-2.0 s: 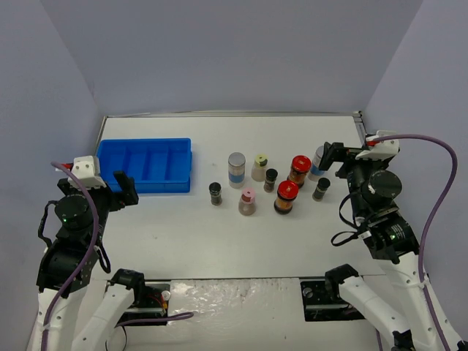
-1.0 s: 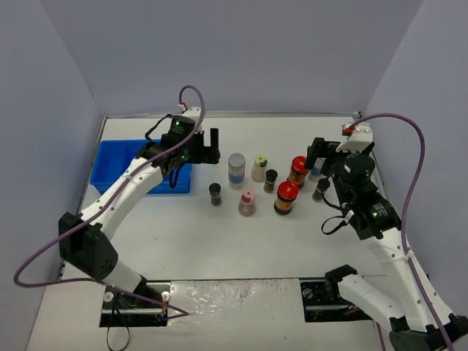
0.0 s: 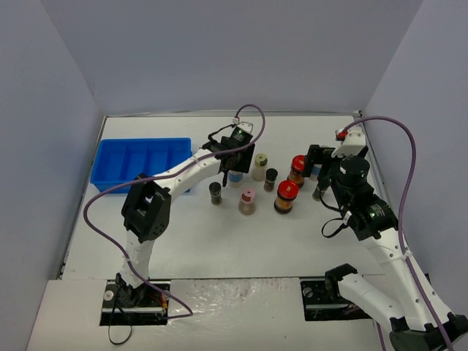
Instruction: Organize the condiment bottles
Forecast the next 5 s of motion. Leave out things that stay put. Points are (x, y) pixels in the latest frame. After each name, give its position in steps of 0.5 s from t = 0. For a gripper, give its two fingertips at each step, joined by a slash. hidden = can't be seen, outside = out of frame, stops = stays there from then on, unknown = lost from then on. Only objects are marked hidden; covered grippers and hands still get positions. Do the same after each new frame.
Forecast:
tall silver-capped bottle with blue label: (235, 169) (203, 142) (107, 135) (99, 143) (104, 147) (107, 151) stops
tall silver-capped bottle with blue label: (320, 164) (320, 164) (320, 164) (320, 164) (320, 164) (320, 164) (320, 164) (320, 164) (320, 163) (315, 151) (262, 134)
robot's left gripper: (232, 165)/(245, 168) (176, 126)/(190, 125) (102, 128)/(116, 124) (93, 138)/(106, 133) (99, 143)/(112, 138) (101, 147)/(117, 140) (97, 151)/(120, 140) (144, 177)/(170, 175) (139, 193)/(165, 191) (139, 192)/(166, 190) (125, 186)/(154, 185)
robot's right gripper: (305, 157)/(335, 157) (305, 156)/(335, 156) (298, 155)/(327, 153) (298, 156)/(328, 153) (299, 155)/(328, 153) (300, 155)/(330, 153) (304, 141)/(334, 144) (315, 142)/(340, 151) (317, 152)/(332, 158) (319, 136)/(333, 140) (239, 132)/(254, 125)

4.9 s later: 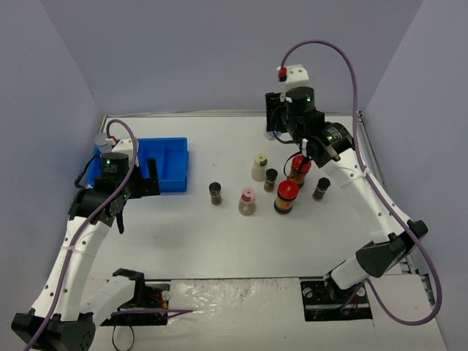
tall silver-capped bottle with blue label: (275, 123) (212, 178) (206, 208) (205, 217) (205, 217) (205, 217) (204, 217) (184, 204) (119, 166) (99, 162) (99, 166)
robot's left gripper: (129, 186)/(158, 184) (119, 186)/(149, 184) (126, 190)/(155, 189) (131, 192)/(159, 192) (148, 192)/(174, 195) (189, 200)/(212, 210) (195, 205)/(216, 214) (188, 205)/(201, 209) (107, 160)/(122, 155) (84, 153)/(98, 146) (91, 159)/(104, 152)
robot's right gripper: (270, 115)/(286, 112) (199, 179)/(211, 168) (193, 214)/(202, 202) (189, 219)/(203, 200) (214, 185)/(237, 165) (274, 161)/(304, 151) (275, 168)/(305, 158) (273, 169)/(302, 159) (262, 172)/(289, 160) (250, 175)/(276, 163) (250, 179)/(276, 166)

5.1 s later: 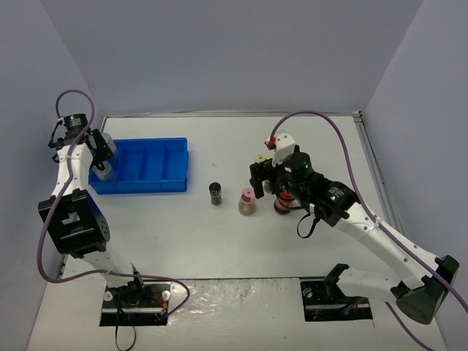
pink-capped shaker: (247, 202) (247, 202) (247, 202) (247, 202) (247, 202) (235, 184) (215, 155) (146, 146) (130, 150) (131, 152) (132, 153)
robot's left gripper: (95, 165)/(107, 158) (93, 171)/(115, 159) (123, 157)/(149, 148) (216, 178)/(240, 185) (240, 188)/(261, 198) (247, 195)/(255, 200) (219, 153)/(230, 156) (130, 137)/(141, 135) (123, 145)/(133, 142) (128, 148)/(139, 145) (124, 152)/(146, 144)
robot's right gripper: (251, 181)/(276, 169) (254, 181)/(280, 170) (258, 179)/(284, 169) (281, 168)/(311, 164) (306, 172)/(337, 175) (309, 174)/(340, 178) (307, 174)/(338, 178) (294, 174)/(325, 173) (282, 173)/(312, 169) (275, 171)/(304, 166) (267, 159)/(295, 155)

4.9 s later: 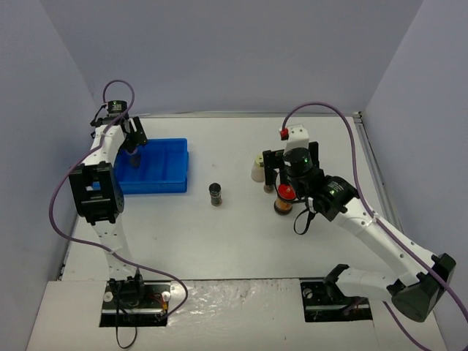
yellow-capped shaker: (260, 167) (260, 167) (260, 167) (256, 173) (236, 197) (224, 219) (222, 222) (222, 222) (224, 223) (210, 210) (156, 176)
robot's left gripper: (125, 151)/(143, 145) (126, 154)/(150, 146) (142, 188)/(168, 184) (139, 190)/(165, 187) (139, 188)/(166, 187) (142, 188)/(169, 188) (152, 192)/(177, 194) (197, 204)/(222, 209) (215, 214)/(238, 221) (215, 218)/(226, 221) (148, 171)/(160, 169)
robot's right gripper: (269, 167)/(298, 162) (257, 149)/(282, 144) (252, 163)/(270, 156) (250, 165)/(259, 161) (228, 198)/(236, 191) (215, 221)/(224, 212) (215, 211)/(235, 195) (284, 168)/(314, 167) (287, 175)/(316, 175) (287, 176)/(316, 176) (284, 178)/(312, 176)

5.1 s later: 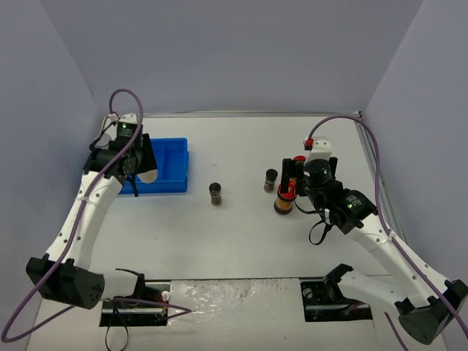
yellow-capped shaker: (146, 171) (129, 162) (128, 166) (129, 170) hidden (129, 170) stops
small black-capped dark spice jar: (216, 194) (216, 194) (216, 194) (216, 194) (216, 194) (216, 194) (216, 194) (176, 163) (143, 138) (152, 151) (153, 151)
robot's left gripper: (139, 167)/(151, 164) (123, 158)/(133, 154) (124, 166)/(133, 163) (121, 171)/(140, 164) (146, 155)/(172, 150) (208, 182)/(232, 190) (212, 190)/(226, 195) (206, 169)/(214, 171) (140, 135)/(149, 133) (150, 149)/(157, 147) (149, 150)/(162, 147)
robot's right gripper: (283, 178)/(311, 176) (279, 178)/(307, 176) (280, 178)/(308, 175) (279, 178)/(307, 175) (277, 178)/(305, 175) (277, 178)/(305, 175) (279, 180)/(306, 177) (279, 179)/(307, 177) (276, 180)/(303, 176) stops

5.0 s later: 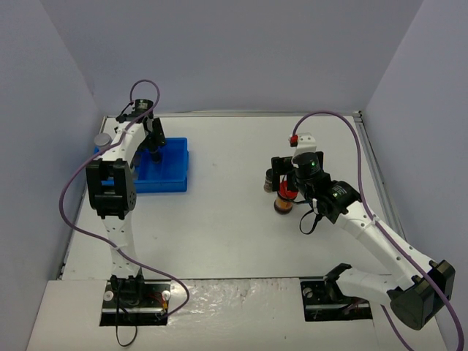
small black-capped brown spice jar: (270, 181) (270, 181) (270, 181) (270, 181) (270, 181) (269, 180) (245, 177) (199, 168) (154, 159) stops
robot's left gripper: (149, 150)/(162, 147) (145, 150)/(167, 144) (198, 141)/(223, 144) (251, 165)/(269, 176) (267, 172)/(280, 181) (271, 171)/(277, 175) (251, 169)/(258, 173) (175, 146)/(183, 146) (145, 149)/(153, 147) (148, 151)/(156, 149) (150, 152)/(158, 150)
robot's right gripper: (274, 177)/(301, 173) (274, 177)/(302, 173) (278, 173)/(306, 170) (286, 176)/(314, 174) (292, 182)/(321, 181) (296, 184)/(325, 184) (297, 185)/(325, 184) (291, 182)/(320, 181) (290, 180)/(318, 179) stops

